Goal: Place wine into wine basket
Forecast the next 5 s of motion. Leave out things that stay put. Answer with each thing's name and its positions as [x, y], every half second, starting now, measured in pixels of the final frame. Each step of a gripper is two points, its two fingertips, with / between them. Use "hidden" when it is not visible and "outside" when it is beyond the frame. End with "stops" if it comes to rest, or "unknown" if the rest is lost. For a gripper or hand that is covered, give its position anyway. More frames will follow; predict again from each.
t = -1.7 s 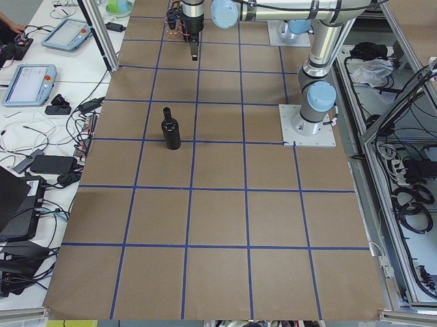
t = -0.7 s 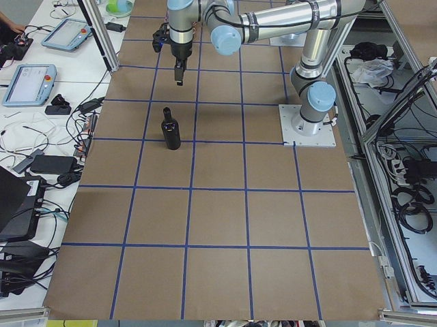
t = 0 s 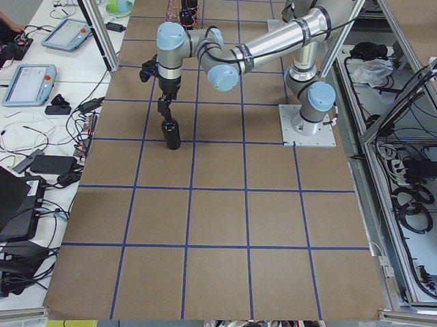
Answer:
dark wine bottle: [171, 131] [171, 131] [171, 131] [172, 125] [174, 112] [184, 88] [199, 56] [207, 54] [215, 56] [220, 57] [225, 58]
robot's left gripper: [165, 116]/[174, 100] [163, 121]/[170, 104] [164, 123]/[169, 110] [167, 121]/[169, 115] [169, 110]/[170, 104] [178, 71]/[178, 65] [197, 40]/[196, 35] [207, 41]/[206, 36] [212, 42]/[211, 38] [220, 45]/[219, 41] [224, 44]/[223, 40]

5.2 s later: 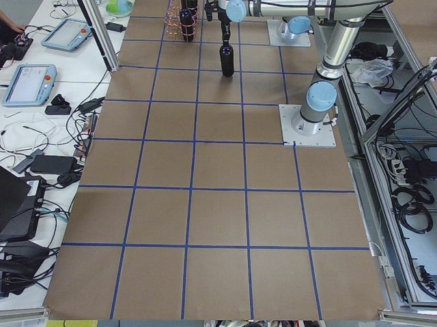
robot's left gripper: [225, 45]/[224, 41] [226, 46]/[225, 42] [226, 47]/[225, 42] [226, 47]/[223, 36] [216, 45]/[213, 32] [200, 54]/[200, 40] [199, 56]/[199, 41] [203, 56]/[203, 42] [207, 59]/[206, 45] stops
robot's right gripper: outside outside outside outside outside outside [206, 1]/outside [214, 21]/[213, 10] [222, 35]/[221, 23] [228, 42]/[227, 30] [231, 45]/[230, 35]

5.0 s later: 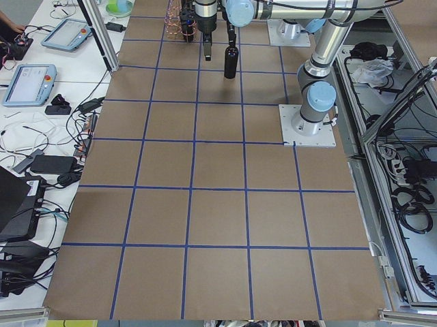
dark wine bottle: [231, 59] [232, 59] [232, 59] [232, 59] [232, 59] [232, 59] [230, 53] [226, 39] [222, 28] hidden hidden
robot's right gripper: [231, 46]/[230, 36] [230, 45]/[230, 39] [229, 42]/[229, 42] [229, 43]/[229, 40] [232, 45]/[231, 35] [234, 45]/[233, 34] [233, 44]/[233, 40] [229, 35]/[229, 31] outside outside outside

